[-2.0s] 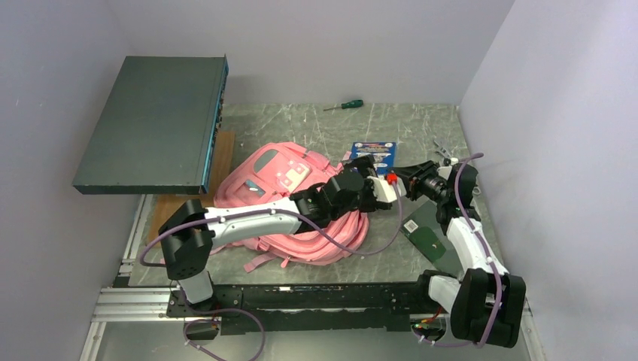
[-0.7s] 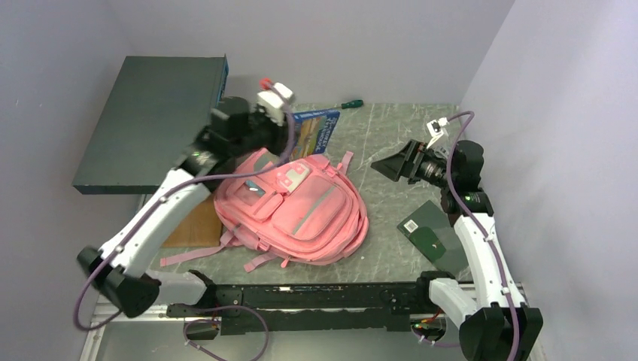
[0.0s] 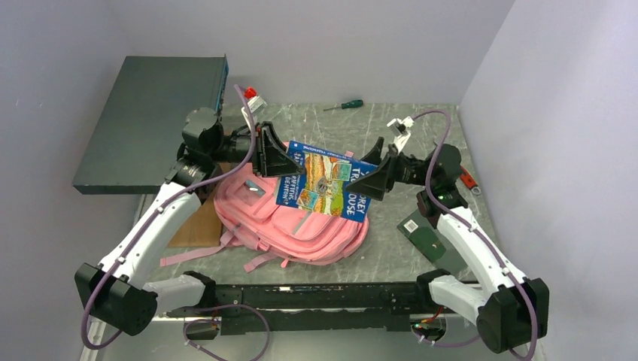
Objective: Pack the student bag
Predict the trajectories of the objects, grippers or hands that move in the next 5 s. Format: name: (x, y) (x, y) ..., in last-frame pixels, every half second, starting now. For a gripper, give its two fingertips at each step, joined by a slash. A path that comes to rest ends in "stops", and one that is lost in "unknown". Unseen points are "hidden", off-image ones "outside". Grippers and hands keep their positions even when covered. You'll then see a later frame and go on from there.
blue illustrated book: (327, 182) (332, 167) (416, 182) (423, 196) (413, 204) (360, 207) hidden hidden (321, 206) hidden hidden
robot's left gripper: (305, 167)/(305, 170) (303, 154)/(310, 161) (326, 198)/(347, 217) (344, 235)/(352, 247) (341, 230)/(341, 230) (320, 183)/(320, 183) (321, 182)/(321, 182) (315, 177)/(315, 177) (315, 179)/(315, 179) (318, 181)/(318, 181) (319, 183)/(319, 183)
robot's right gripper: (345, 187)/(344, 172) (339, 190)/(338, 188) (413, 189)/(419, 192) (423, 206)/(429, 209) (411, 213)/(417, 216) (359, 212)/(362, 216) (337, 198)/(338, 203) (302, 191)/(313, 206) (320, 213)/(326, 217) (303, 198)/(312, 207) (304, 200)/(308, 204)

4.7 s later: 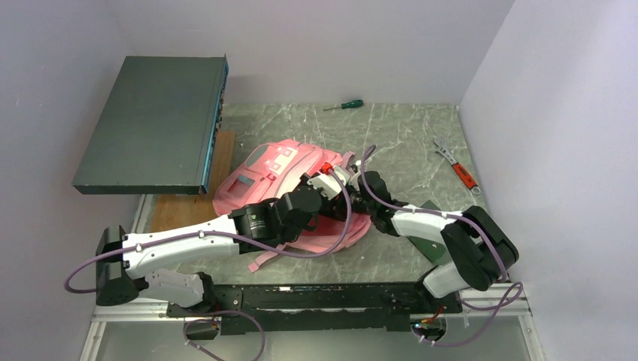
dark green and gold book: (435, 238) (435, 238) (435, 238) (435, 238) (435, 238) (423, 224) (407, 205) (402, 199) (396, 197) (392, 195) (390, 193)
robot's left gripper: (318, 181)/(318, 181) (321, 186)/(321, 186) (325, 195)/(325, 195) (337, 217)/(337, 217) (337, 223)/(339, 226) (338, 189)/(359, 208) (357, 187)/(377, 195) (368, 196)/(385, 200) (374, 200)/(391, 199) (368, 193)/(385, 191) (364, 187)/(378, 185)
robot's right gripper: (310, 205)/(317, 211) (309, 200)/(315, 204) (389, 189)/(412, 207) (465, 231)/(470, 260) (469, 243)/(471, 272) (453, 224)/(459, 252) (409, 193)/(424, 216) (425, 190)/(441, 207) (415, 196)/(425, 207) (409, 202)/(413, 207) (392, 176)/(396, 180)

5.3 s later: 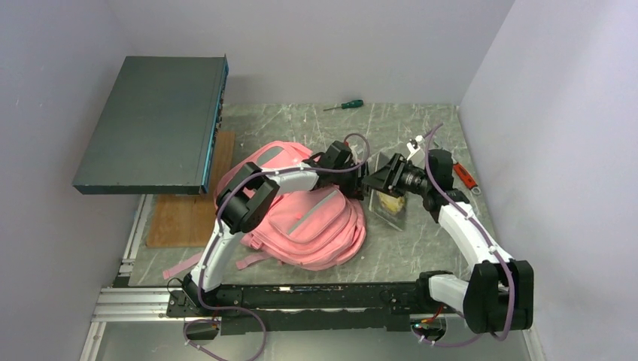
dark green and gold book: (389, 191) (404, 200) (418, 209) (407, 204) (394, 198) (382, 195) (372, 208) (362, 220) stops
robot's left gripper: (363, 198)/(376, 196) (366, 198)/(379, 195) (379, 213)/(395, 209) (378, 204)/(392, 197) (369, 193)/(373, 191) (373, 177)/(378, 175) (359, 198)/(376, 194) (329, 206)/(350, 202) (333, 220)/(348, 214) (345, 230)/(359, 224) (340, 232)/(360, 222)
robot's right gripper: (364, 179)/(370, 184) (424, 182)/(441, 201) (431, 191)/(450, 210) (416, 194)/(430, 210) (406, 200)/(414, 210) (387, 199)/(395, 207) (366, 207)/(375, 214) (361, 210)/(371, 217) stops

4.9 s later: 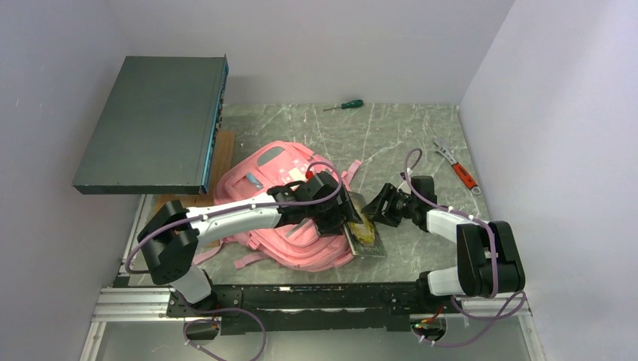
dark green and gold book: (363, 222) (362, 222) (348, 186) (349, 162) (351, 139) (360, 125) (413, 165) (427, 191) (398, 213) (356, 212) (327, 210)
robot's left gripper: (340, 232)/(361, 222) (348, 230)/(353, 227) (343, 194)/(344, 193) (337, 136)/(337, 135) (334, 127)/(334, 125) (343, 139)/(344, 137) (355, 210)/(373, 227) (338, 237)/(344, 248) (332, 207)/(332, 207) (323, 191)/(323, 191) (325, 188)/(325, 188)
robot's right gripper: (362, 211)/(371, 218) (361, 211)/(371, 219) (371, 192)/(392, 202) (366, 159)/(371, 173) (361, 156)/(360, 164) (358, 138)/(358, 139) (419, 173)/(422, 175) (426, 205)/(430, 207) (401, 224)/(404, 225) (353, 216)/(354, 218) (309, 205)/(310, 206)

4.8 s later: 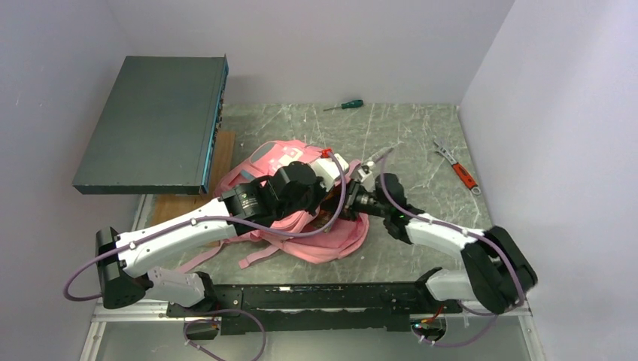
pink backpack: (291, 200) (291, 198) (291, 197) (295, 191) (301, 184) stops
robot's left gripper: (326, 190)/(326, 190) (324, 186)/(324, 186) (323, 185)/(323, 185) (329, 180)/(329, 180) (344, 156)/(344, 156) (344, 163)/(344, 163) (333, 161)/(346, 167) (267, 211)/(292, 209) (278, 232)/(300, 219) (264, 231)/(277, 221) (274, 217)/(295, 220)
robot's right gripper: (319, 206)/(320, 207) (290, 196)/(295, 199) (303, 205)/(307, 207) (329, 203)/(340, 206) (321, 248)/(335, 242) (308, 226)/(323, 221) (312, 221)/(312, 221) (312, 231)/(313, 231) (312, 236)/(312, 236) (344, 233)/(344, 233) (351, 219)/(351, 219)

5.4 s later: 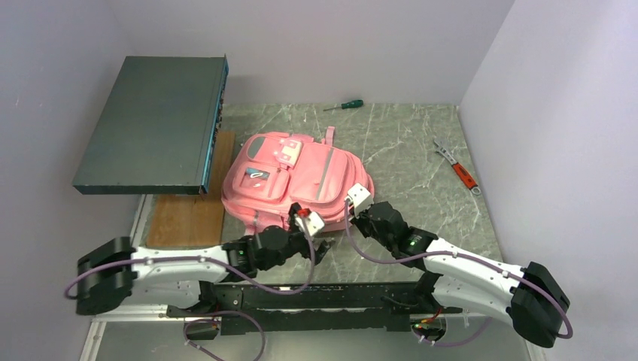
pink backpack: (298, 183) (298, 183) (291, 185) (291, 194) (291, 199) (291, 199) (289, 202) (285, 208) (286, 207) (289, 203) (294, 197)
robot's left gripper: (316, 215)/(334, 240) (337, 205)/(347, 221) (327, 215)/(327, 215) (313, 234)/(313, 234) (304, 236)/(316, 267) (351, 211)/(366, 239) (355, 213)/(356, 214) (326, 241)/(327, 241) (321, 254)/(321, 254) (327, 255)/(327, 255) (361, 196)/(369, 205)
robot's right gripper: (355, 212)/(356, 212) (356, 214)/(356, 214) (368, 200)/(368, 200) (370, 195)/(370, 194) (362, 192)/(362, 192) (362, 195)/(362, 195) (364, 192)/(364, 192) (353, 205)/(353, 205) (348, 200)/(348, 200) (352, 201)/(361, 175) (402, 133)/(436, 135)

